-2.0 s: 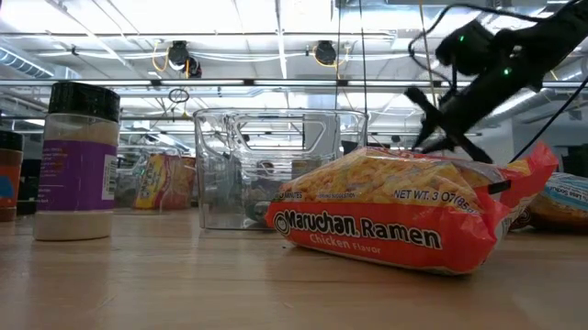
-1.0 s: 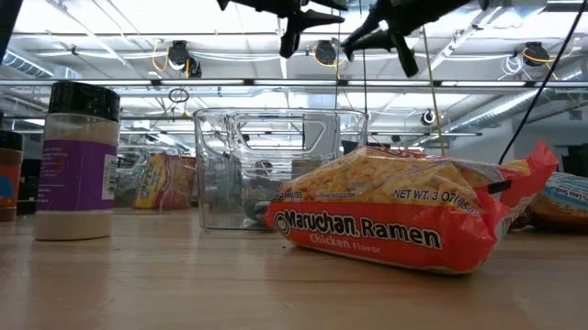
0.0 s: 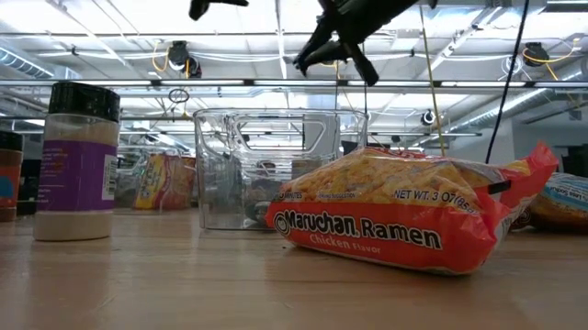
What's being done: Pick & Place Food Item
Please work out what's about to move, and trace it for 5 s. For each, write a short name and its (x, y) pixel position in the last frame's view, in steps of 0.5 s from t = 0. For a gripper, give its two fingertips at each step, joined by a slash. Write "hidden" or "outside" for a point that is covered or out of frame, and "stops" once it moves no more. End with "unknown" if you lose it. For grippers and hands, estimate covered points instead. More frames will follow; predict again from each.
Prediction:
metal spoon: (298, 64) (280, 67) (269, 77) (257, 88) (259, 120) (264, 147) (272, 158) (279, 180) (280, 193) (264, 205) (252, 212)
robot's left gripper: (249, 3)/outside outside outside (199, 12)/(200, 6) (181, 12)/(182, 7) (182, 18)/(183, 13) (184, 33)/(185, 28) (189, 28)/(190, 22) stops
robot's right gripper: (296, 66)/(296, 66) (281, 72)/(281, 72) (294, 81)/(294, 81) (267, 92)/(267, 92) (262, 120)/(262, 120) (270, 152)/(270, 152) (277, 159)/(277, 159) (284, 185)/(284, 185) (287, 193)/(287, 193) (283, 193)/(289, 194) (268, 181)/(274, 183)

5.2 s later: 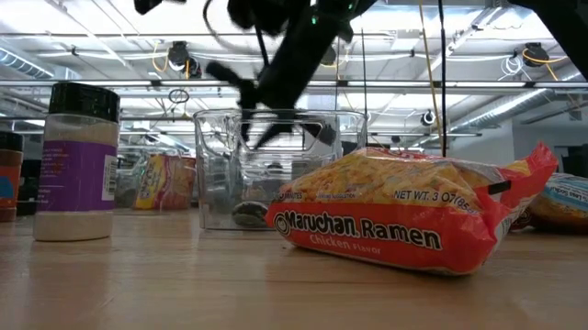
robot's right gripper: (239, 151)/(245, 154) (244, 42)/(248, 46) outside outside outside outside (348, 86)/(354, 100) (360, 149)/(369, 153) (359, 182)/(371, 185) (356, 198)/(372, 200) (348, 206)/(365, 208)

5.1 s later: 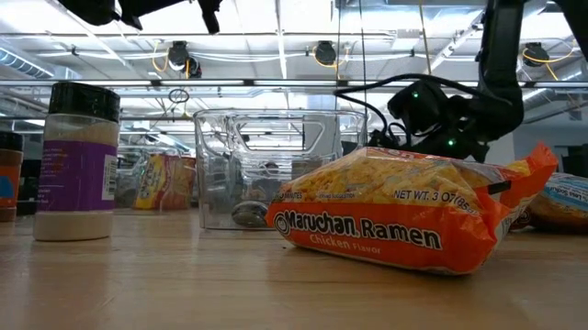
small jar of brown spice: hidden hidden hidden (360, 59) (354, 48) (348, 36) (344, 27) stops
robot's left gripper: outside outside outside outside outside (343, 11)/outside (352, 15)/outside (355, 22)/outside (345, 39)/(350, 15) (345, 36)/(350, 14) (350, 30)/(354, 11)
robot's right gripper: (344, 205)/(361, 208) (342, 207)/(353, 210) (350, 160)/(358, 164) (353, 50)/(354, 70) (336, 24)/(335, 46) stops

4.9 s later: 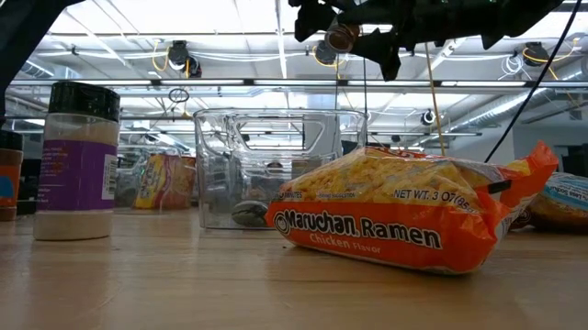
small jar of brown spice: (343, 32) (348, 29) (345, 31) (318, 53) (278, 86) (278, 125) (288, 143) (275, 162) (273, 163) (278, 167) (278, 171)
robot's left gripper: (349, 31)/(353, 13) (355, 25)/(358, 6) (337, 29)/(341, 12) (313, 51)/(319, 39) (277, 82)/(285, 75) (277, 118)/(288, 113) (285, 133)/(296, 130) (272, 153)/(284, 152) (270, 150)/(283, 149) (275, 160)/(289, 159) (274, 165)/(288, 164)
robot's right gripper: (336, 20)/(335, 42) (336, 13)/(334, 41) (341, 21)/(341, 47) (358, 33)/(359, 56) (364, 55)/(367, 75) (368, 68)/(372, 87) (370, 82)/(379, 96) (375, 91)/(387, 101) (383, 98)/(397, 106) (381, 97)/(393, 106) (380, 97)/(391, 106)

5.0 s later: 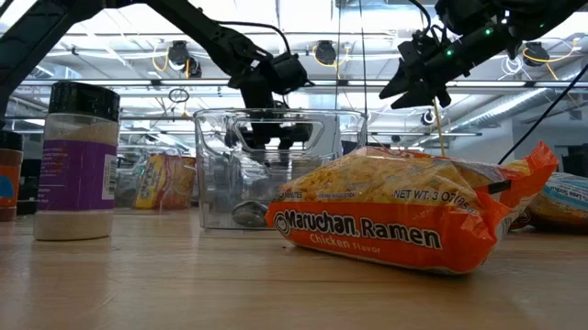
small jar of brown spice: (278, 171) (278, 175) (277, 178) (277, 183) (278, 188) stops
robot's left gripper: (274, 165)/(288, 164) (273, 168)/(287, 168) (279, 171)/(290, 173) (282, 171)/(291, 173) (279, 185)/(289, 186) (278, 186)/(291, 187) (275, 181)/(290, 183) (279, 125)/(293, 118) (299, 21)/outside outside outside
robot's right gripper: (380, 97)/(391, 106) (380, 98)/(391, 108) (381, 99)/(392, 109) (381, 99)/(392, 109) (381, 100)/(393, 110) (381, 99)/(394, 110) (381, 99)/(393, 110) (379, 95)/(391, 107) (375, 88)/(382, 102) (405, 127)/(412, 140) (409, 170)/(427, 174)

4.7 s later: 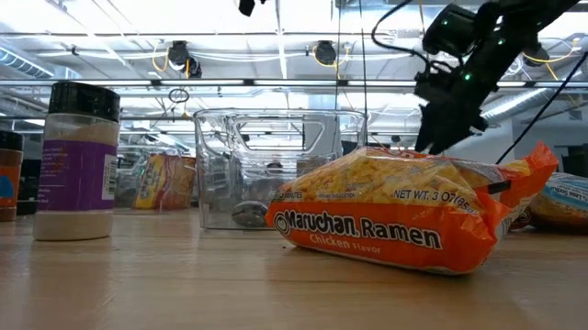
metal spoon: hidden hidden hidden hidden hidden hidden (367, 35) (350, 21) (334, 6) stops
robot's left gripper: outside outside outside outside outside outside (295, 12)/outside (316, 27)/outside outside outside outside
robot's right gripper: (416, 151)/(429, 155) (411, 183)/(432, 187) (406, 205)/(431, 209) (417, 214)/(430, 216) (418, 208)/(419, 208) (388, 126)/(388, 126) (356, 33)/(356, 34) outside outside outside outside

